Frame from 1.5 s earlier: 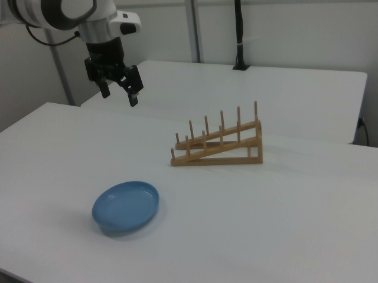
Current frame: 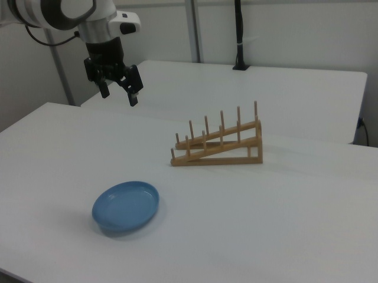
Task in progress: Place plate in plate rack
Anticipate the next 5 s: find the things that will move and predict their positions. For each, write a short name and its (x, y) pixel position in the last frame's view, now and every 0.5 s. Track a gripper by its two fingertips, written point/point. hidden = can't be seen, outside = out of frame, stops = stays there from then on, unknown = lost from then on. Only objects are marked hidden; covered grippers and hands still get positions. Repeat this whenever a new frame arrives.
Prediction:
blue plate: (126, 206) (126, 206) (126, 206) (126, 206) (126, 206) (134, 194) (147, 172) (161, 150) (188, 119) (218, 90) (233, 84)
gripper: (133, 104)/(107, 96) (139, 109)/(108, 108) (148, 134)/(117, 131) (164, 169)/(136, 167) (170, 193)/(147, 191) (168, 205)/(151, 203) (162, 196)/(159, 196) (180, 156)/(179, 156) (212, 104)/(211, 104) (240, 80)/(239, 80) (259, 79)/(257, 79)

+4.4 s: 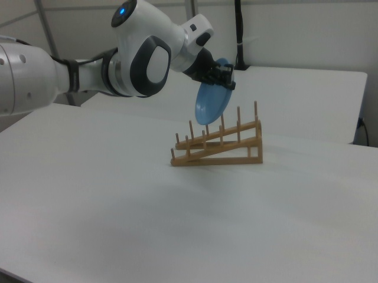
blue plate: (214, 92) (229, 86) (243, 79) (254, 76) (256, 86) (256, 99) (255, 111) stops
gripper: (232, 85)/(231, 85) (256, 78)/(255, 78) (268, 79)/(267, 79) (258, 78)/(256, 78) (259, 85)/(258, 85) (260, 96)/(260, 96) (261, 97)/(254, 96) (252, 71)/(239, 61) (199, 87)/(196, 71) (125, 105)/(127, 92) (121, 102)/(103, 92)

